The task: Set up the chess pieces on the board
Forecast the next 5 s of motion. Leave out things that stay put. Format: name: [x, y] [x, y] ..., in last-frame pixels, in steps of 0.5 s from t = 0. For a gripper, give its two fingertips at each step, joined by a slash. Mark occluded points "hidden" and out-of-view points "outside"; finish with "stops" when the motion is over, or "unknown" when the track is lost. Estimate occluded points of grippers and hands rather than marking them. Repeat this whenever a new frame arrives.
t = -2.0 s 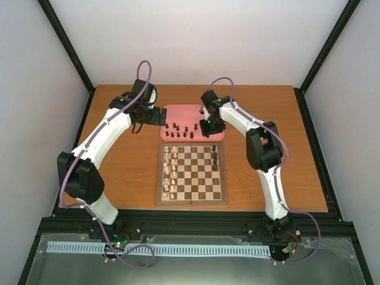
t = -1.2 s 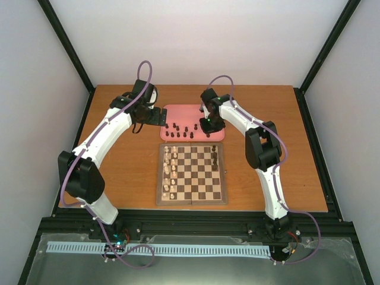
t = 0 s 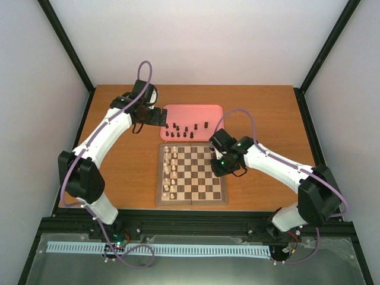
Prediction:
robot's right gripper: [216, 172]/[218, 171] [214, 170]/[216, 170] [214, 172]/[216, 172] [215, 174]/[216, 173] [215, 173]/[216, 172] [214, 172]/[216, 171] [214, 172]/[216, 171] [213, 175]/[221, 172] [205, 155]/[222, 149] [191, 135]/[204, 131] [189, 134]/[199, 131]

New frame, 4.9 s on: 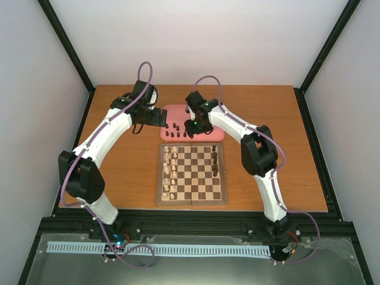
robot's right gripper: [188, 134]/[199, 131] [186, 131]/[193, 130] [188, 134]/[193, 132] [190, 136]/[192, 135] [193, 133]/[194, 133] [205, 137]/[206, 136] [221, 178]/[223, 178] [218, 180]/[220, 179] stops

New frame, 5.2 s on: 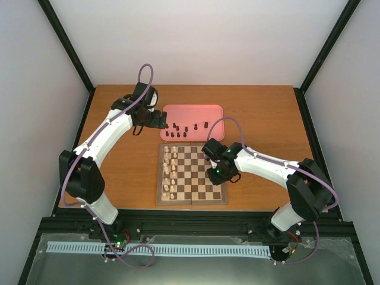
robot's right gripper: [215, 181]/[218, 179] [213, 182]/[220, 178] [210, 152]/[227, 146] [200, 124]/[213, 122] [199, 116]/[209, 115] [200, 121]/[209, 120] [201, 125]/[209, 124] [204, 125]/[206, 125] [207, 113]/[210, 112] [225, 162]/[228, 161] [218, 188]/[220, 187]

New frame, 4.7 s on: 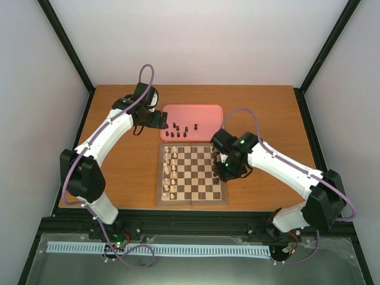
robot's right gripper: [223, 178]/[226, 178] [218, 189]/[221, 188] [214, 186]/[217, 186] [214, 187]/[216, 186] [215, 187]/[217, 187] [215, 188]/[217, 187] [214, 186]/[217, 185] [212, 189]/[220, 186] [206, 174]/[223, 168] [197, 133]/[213, 129] [190, 122]/[202, 120]

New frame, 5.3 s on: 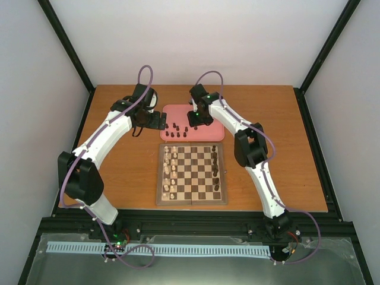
robot's right gripper: [190, 125]/[200, 124] [192, 127]/[199, 126] [195, 126]/[196, 125] [202, 114]/[203, 114] [222, 175]/[223, 174] [219, 190]/[221, 189] [217, 191]/[218, 190] [216, 192]/[217, 192] [215, 192]/[216, 191] [214, 192]/[216, 192] [214, 195]/[219, 192]

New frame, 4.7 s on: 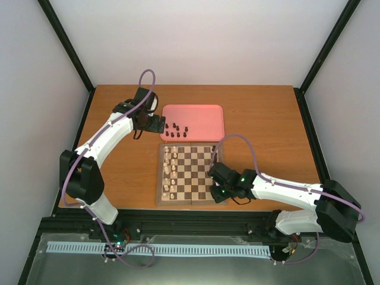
robot's right gripper: [214, 192]/[216, 191] [214, 195]/[220, 193] [210, 189]/[218, 185] [198, 164]/[215, 155] [184, 125]/[195, 121] [183, 127]/[190, 125] [183, 131]/[189, 129] [184, 128]/[187, 128] [186, 128]/[187, 127] [191, 114]/[192, 114] [206, 142]/[207, 142]

